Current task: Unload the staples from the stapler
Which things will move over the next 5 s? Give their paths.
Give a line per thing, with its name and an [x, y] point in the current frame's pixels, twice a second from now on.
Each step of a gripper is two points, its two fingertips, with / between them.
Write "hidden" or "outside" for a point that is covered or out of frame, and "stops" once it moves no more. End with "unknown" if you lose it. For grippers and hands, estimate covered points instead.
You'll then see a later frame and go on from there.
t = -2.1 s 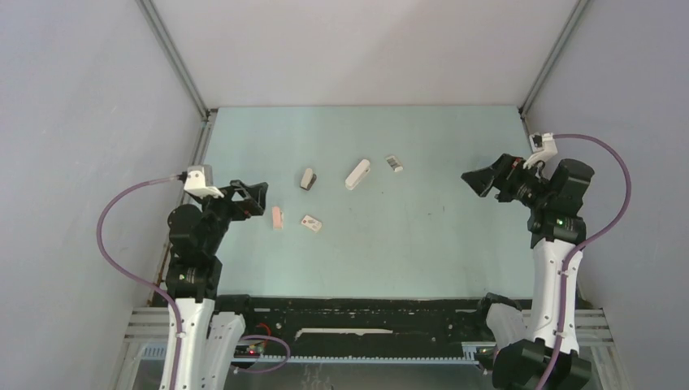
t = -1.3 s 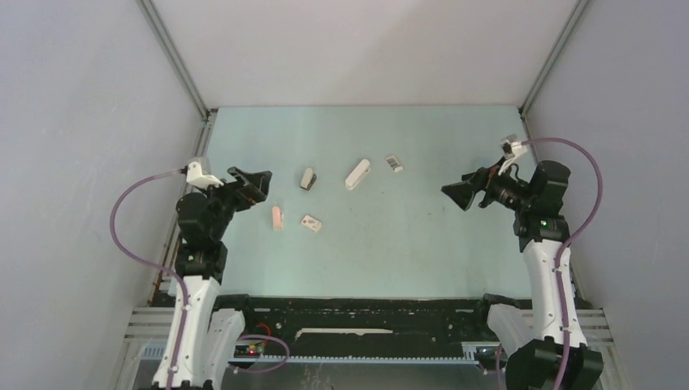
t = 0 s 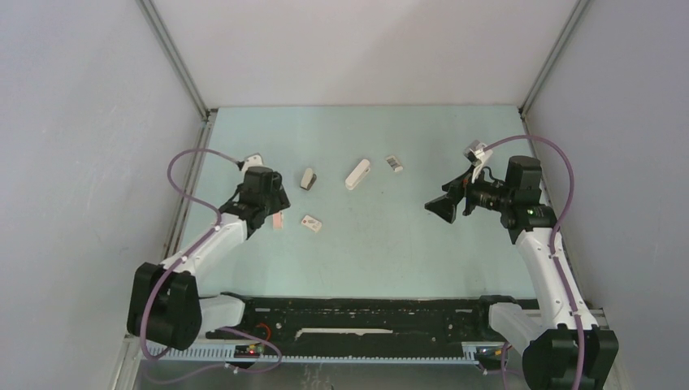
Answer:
small pink stapler: [277, 218] [279, 219] [279, 219] [279, 219] hidden hidden hidden [367, 243] [374, 247] stops
robot's left gripper: [265, 205]/[284, 198] [273, 211]/[280, 209] [273, 212]/[281, 210] [274, 213]/[281, 210] [282, 213]/[288, 211] [307, 216]/[313, 216] [343, 230]/[349, 232] [382, 223]/[386, 228] [380, 241]/[384, 246] [371, 239]/[382, 253] [328, 226]/[350, 246]
robot's right gripper: [426, 204]/[441, 188] [426, 204]/[441, 188] [426, 204]/[442, 188] [427, 204]/[443, 187] [427, 204]/[443, 187] [427, 205]/[442, 188] [427, 206]/[442, 189] [427, 207]/[442, 190] [426, 208]/[441, 191] [426, 212]/[439, 194] [415, 259]/[411, 227]

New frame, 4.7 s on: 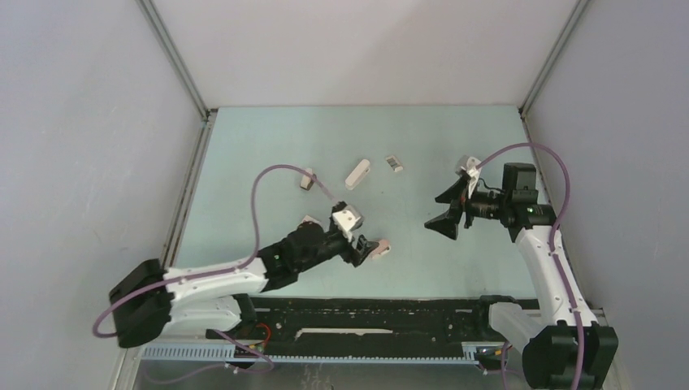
small pink stapler: [379, 249] [379, 249] [380, 250] [380, 250] [385, 240] [395, 221] [395, 226] [393, 230] [391, 231] stops
robot's left gripper: [362, 224]/[378, 243] [316, 236]/[336, 252] [313, 246]/[334, 258] [312, 248]/[333, 259] [318, 239]/[335, 255] [335, 237]/[355, 258] [362, 229]/[376, 256] [382, 229]/[389, 249] [386, 234]/[389, 242] [371, 231]/[374, 238] [370, 235]/[374, 243]
robot's right gripper: [425, 224]/[434, 200] [405, 267]/[392, 237] [384, 256]/[375, 234] [379, 251]/[376, 242] [384, 243]/[384, 243] [400, 216]/[401, 215] [399, 224]/[399, 223] [395, 230]/[395, 229] stops

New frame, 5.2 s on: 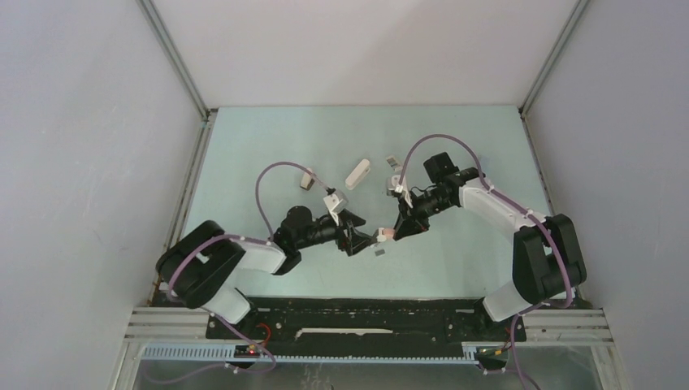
small pink stapler: [388, 234] [412, 203] [451, 165] [453, 163] [448, 160] stops
robot's left gripper: [366, 222]/[376, 238] [332, 178]/[353, 197] [288, 191]/[317, 209] [274, 192]/[305, 209] stops
robot's right gripper: [394, 233]/[394, 232] [419, 207]/[419, 206] [466, 159]/[466, 159] [461, 165]/[462, 164] [449, 159]/[450, 158] [440, 162]/[453, 154] [455, 149]/[474, 144] [476, 158]/[495, 164] [478, 167]/[491, 172] [478, 171]/[487, 175] [477, 167]/[484, 170]

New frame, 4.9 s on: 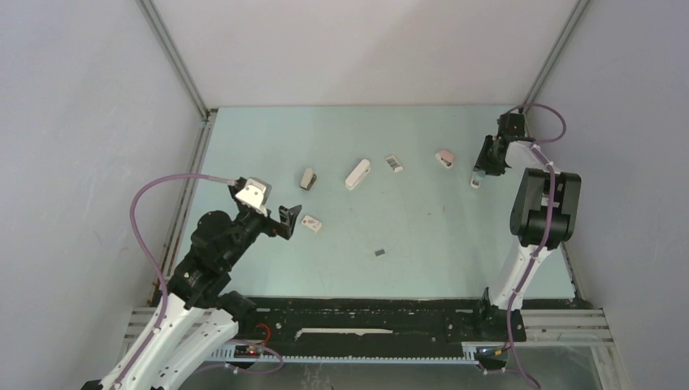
light blue stapler: [479, 172] [441, 180] [407, 188] [399, 193] [397, 193] [397, 195] [389, 202] [382, 212] [380, 217] stops
robot's left gripper: [269, 189]/[300, 205] [300, 193]/[324, 213] [352, 212]/[366, 227] [382, 205]/[394, 215] [402, 200]/[408, 206] [403, 203]/[406, 205] [381, 214]/[384, 218] [365, 222]/[370, 228] [358, 222]/[363, 228] [357, 227]/[362, 234] [356, 228]/[361, 234]
robot's right gripper: [477, 170]/[485, 172] [451, 170]/[458, 171] [410, 188]/[412, 186] [401, 194]/[401, 192] [400, 195]/[399, 192] [402, 194]/[401, 192] [399, 202]/[400, 198] [397, 218]/[398, 211] [396, 222]/[397, 214] [395, 227]/[396, 220] [394, 228]/[395, 221]

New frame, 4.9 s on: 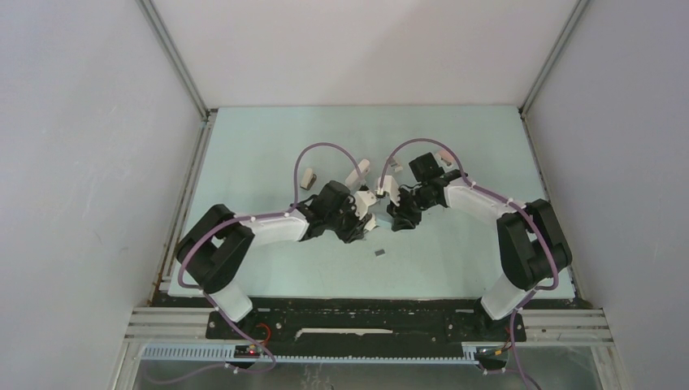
light blue stapler: [378, 222] [377, 221] [381, 218] [401, 206] [451, 184] [489, 161] [480, 163] stops
robot's left gripper: [357, 228]/[361, 234] [350, 228]/[355, 235] [366, 215]/[376, 224] [343, 182]/[363, 196] [290, 149]/[319, 160] [277, 169]/[308, 179] [276, 168]/[307, 179] [275, 168]/[307, 179] [271, 159]/[303, 168] [259, 152]/[292, 159] [263, 157]/[295, 160]
robot's right gripper: [395, 228]/[396, 220] [387, 228]/[387, 221] [389, 227]/[390, 222] [403, 214]/[404, 210] [461, 183]/[468, 180] [490, 163]/[498, 163] [480, 163]/[488, 163] [476, 160]/[492, 159] [470, 152]/[487, 149] [432, 190]/[443, 175] [431, 190]/[439, 172]

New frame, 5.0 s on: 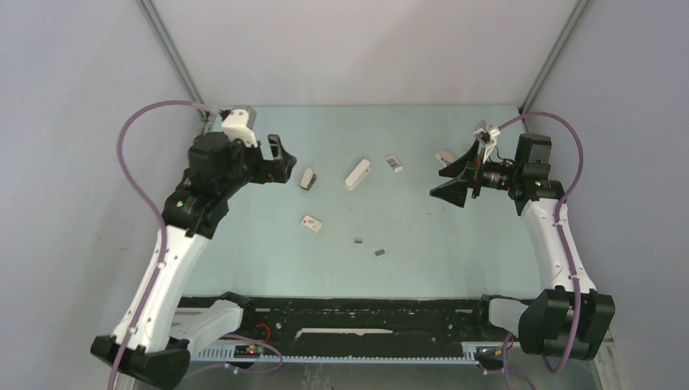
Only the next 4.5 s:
long white stapler: [357, 173] [357, 173] [357, 173] [357, 173] [357, 173] [361, 180] [365, 188] [371, 196] [378, 206] [386, 215]
robot's left gripper: [262, 156]/[294, 158] [262, 156]/[294, 161] [301, 149]/[325, 152] [312, 171]/[334, 171] [344, 158]/[365, 164] [350, 172]/[365, 177] [358, 180]/[364, 183] [383, 205]/[389, 209] [383, 214]/[390, 218] [384, 218]/[390, 222]

